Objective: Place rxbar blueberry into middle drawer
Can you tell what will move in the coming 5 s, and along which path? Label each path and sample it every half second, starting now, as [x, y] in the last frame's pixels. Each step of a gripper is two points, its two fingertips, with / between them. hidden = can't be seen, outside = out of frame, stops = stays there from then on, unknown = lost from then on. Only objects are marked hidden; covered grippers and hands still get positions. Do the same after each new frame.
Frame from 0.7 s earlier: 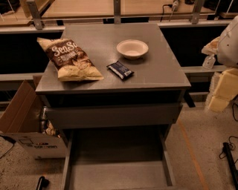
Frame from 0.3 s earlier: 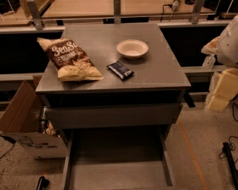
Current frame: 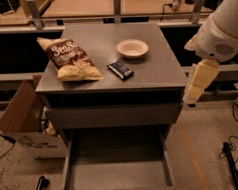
dark blue rxbar blueberry bar: [120, 70] [120, 70] [120, 70] [120, 70] [120, 70] [120, 70] [120, 70] [119, 65] [123, 63] [123, 68] [111, 92]
robot gripper with cream fingers: [187, 102]/[185, 47] [156, 84]/[161, 42] [135, 79]/[146, 43] [122, 81]/[137, 49] [113, 82]/[128, 53] [114, 81]/[124, 63] [114, 81]/[120, 71] [118, 72]/[123, 63] [125, 65]/[126, 59] [126, 68]/[125, 63] [113, 91]/[113, 86]

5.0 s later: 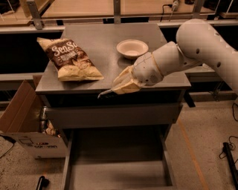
dark blue rxbar blueberry bar: [111, 92] [113, 93] [118, 110] [124, 129] [124, 133] [120, 140] [118, 148] [115, 152] [115, 156] [117, 160] [119, 163]
robot gripper with cream fingers: [113, 91]/[113, 86] [115, 91]/[115, 86] [120, 109]/[120, 105] [127, 129]/[127, 125] [126, 133]/[126, 130] [122, 140]/[122, 137] [121, 148]/[121, 146] [118, 153]/[118, 150] [117, 156]/[117, 153] [120, 163]/[118, 150] [125, 177]/[120, 137]

